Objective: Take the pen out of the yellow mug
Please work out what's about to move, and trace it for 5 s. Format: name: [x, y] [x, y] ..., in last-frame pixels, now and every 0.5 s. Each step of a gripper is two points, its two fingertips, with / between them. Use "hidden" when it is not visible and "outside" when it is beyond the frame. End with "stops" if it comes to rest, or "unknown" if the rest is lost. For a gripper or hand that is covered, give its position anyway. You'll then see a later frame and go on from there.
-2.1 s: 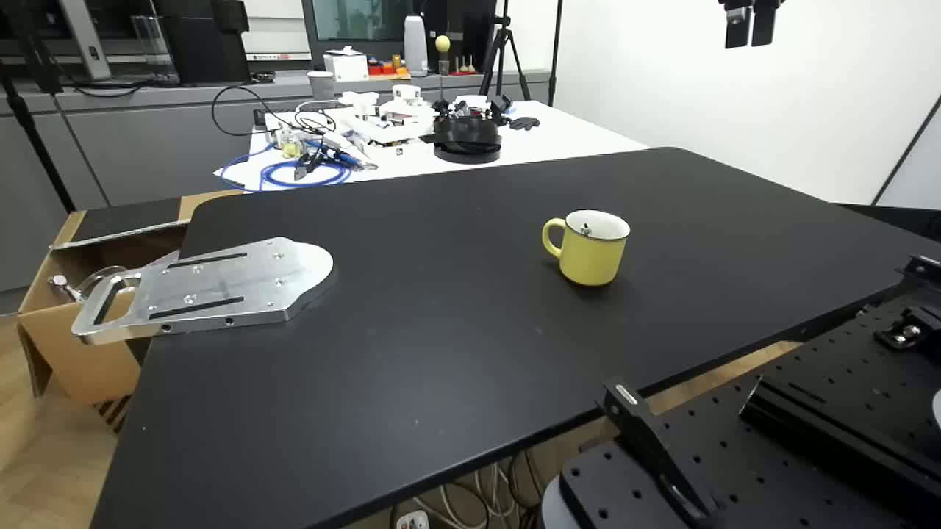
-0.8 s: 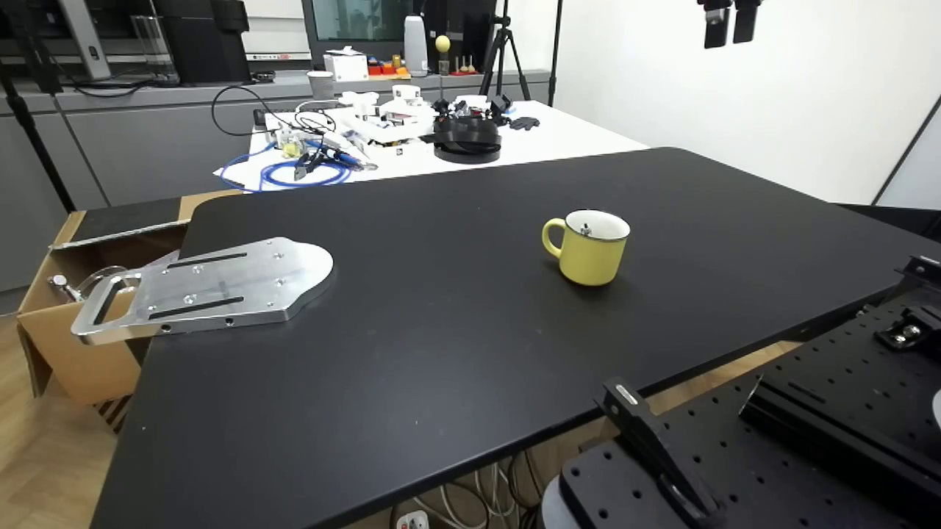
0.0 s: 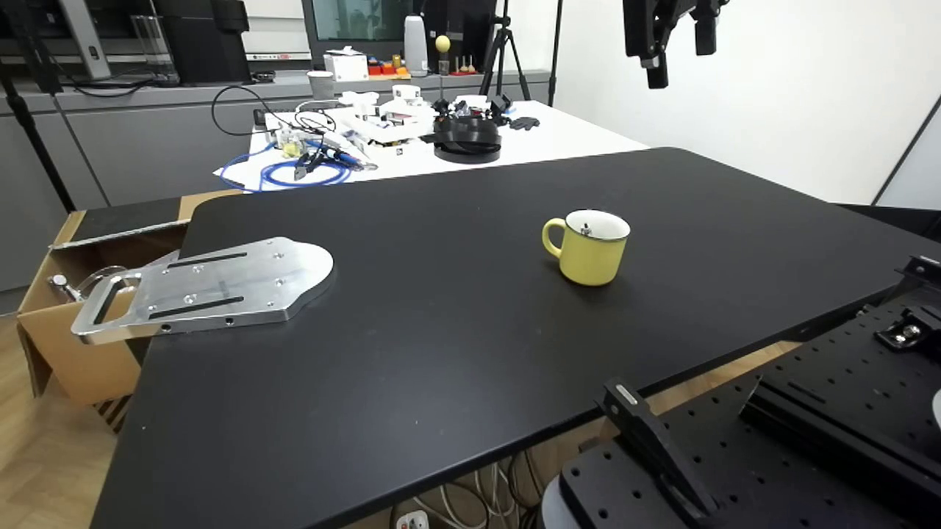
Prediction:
gripper: [701, 54]/[658, 85] [665, 75]/[621, 112] [618, 105]/[577, 140] [606, 129]/[569, 166] [605, 128]/[568, 165] [605, 128]/[568, 165] [606, 138]/[570, 176] [613, 161]/[580, 202] [614, 171]/[582, 214] [610, 179]/[578, 223] [601, 185]/[569, 228]

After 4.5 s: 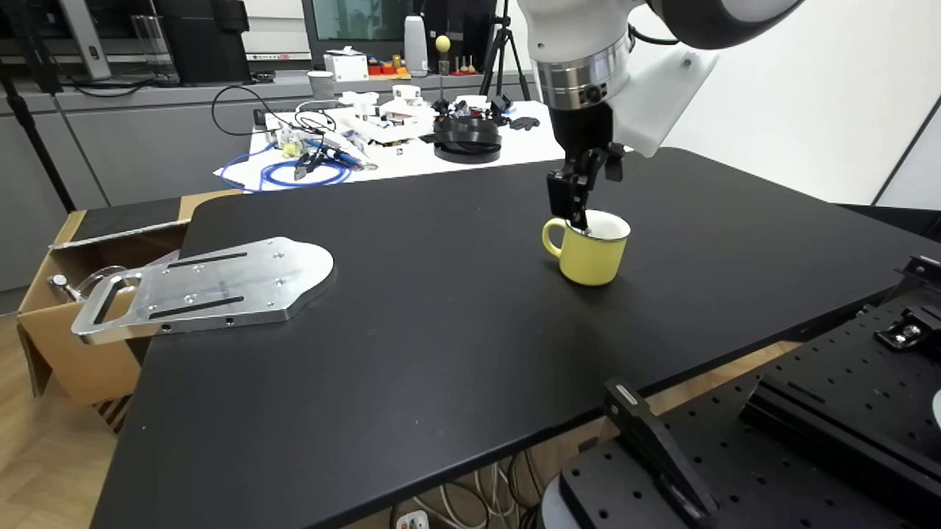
gripper: [609, 180]/[577, 223] [601, 186]/[568, 228] [600, 189]/[567, 232] [597, 202]/[574, 232] [591, 217]/[584, 226] [607, 208]/[585, 235] [620, 203]/[582, 245] [620, 204]/[582, 246] [601, 198]/[565, 239] [590, 205]/[565, 234] [577, 217]/[571, 225]

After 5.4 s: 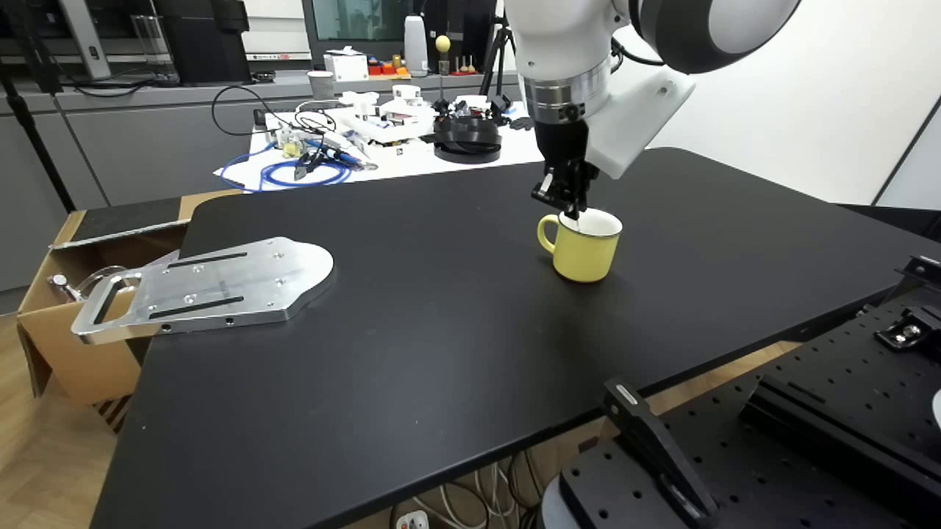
black and white pen: [576, 235] [572, 209] [568, 172] [582, 137] [622, 110] [684, 126] [716, 166] [729, 204] [732, 222] [731, 229] [731, 233]
gripper: [574, 209]/[569, 214] [568, 181]/[562, 186] [565, 138]/[559, 143] [577, 95]/[570, 99] [621, 75]/[614, 79] [684, 90]/[677, 94] [718, 132]/[711, 135] [736, 177]/[730, 177] [737, 195]/[731, 195] [728, 208]/[722, 208] [714, 213]/[708, 214]

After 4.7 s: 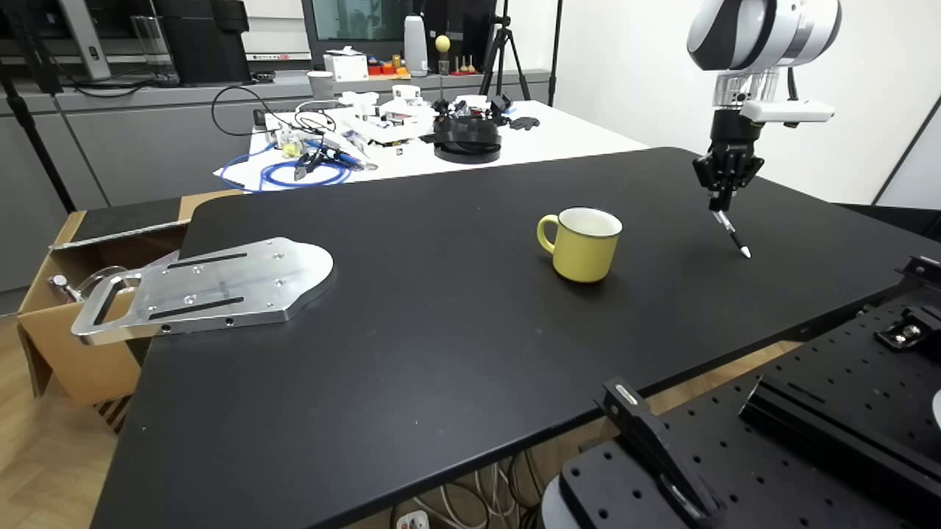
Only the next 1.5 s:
gripper: [721, 210]/[716, 210] [711, 217]/[704, 218] [718, 208]/[692, 211] [721, 188]/[684, 193]

